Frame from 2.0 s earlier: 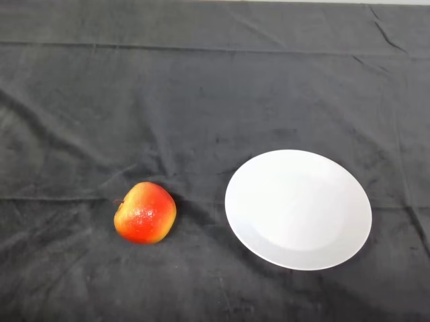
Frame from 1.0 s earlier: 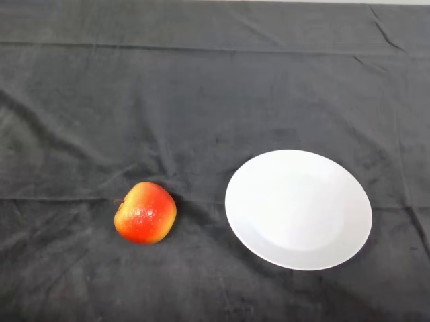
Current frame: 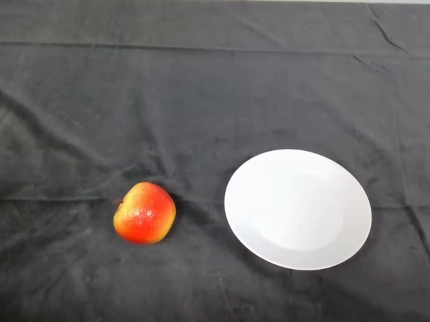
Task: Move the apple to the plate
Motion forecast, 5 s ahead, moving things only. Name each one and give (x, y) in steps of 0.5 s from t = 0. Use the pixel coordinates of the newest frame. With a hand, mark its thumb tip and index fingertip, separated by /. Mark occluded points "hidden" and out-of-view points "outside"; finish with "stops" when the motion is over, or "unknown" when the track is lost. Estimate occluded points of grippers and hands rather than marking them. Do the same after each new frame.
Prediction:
red and yellow apple: (145, 213) (145, 213) (145, 213) (145, 213) (164, 208) (186, 215) (183, 215) (184, 209) (187, 212) (222, 189) (262, 196)
black robot hand: outside (20, 196)/(0, 117) (66, 205)/(0, 111) (112, 221)/(22, 112) (147, 240)/(87, 117) (171, 252)/(130, 124) (181, 260)/(152, 127) (189, 244)/(193, 164) (192, 247)/(202, 174) (227, 225)/(238, 149) (260, 233)/(284, 156)

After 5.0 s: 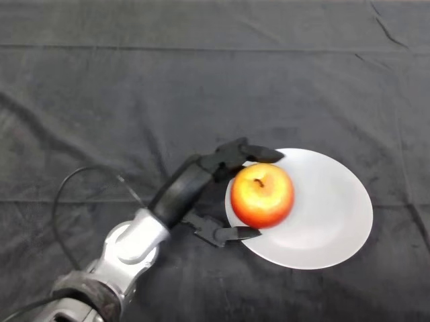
red and yellow apple: (262, 196) (291, 220) (292, 215) (284, 213) stops
black robot hand: (260, 233)/(284, 156) (282, 257)/(319, 184) (284, 252)/(314, 174) (272, 248)/(294, 131) (215, 243)/(234, 106) (163, 237)/(153, 97) (106, 206)/(48, 78) (36, 174)/(0, 70) outside outside outside

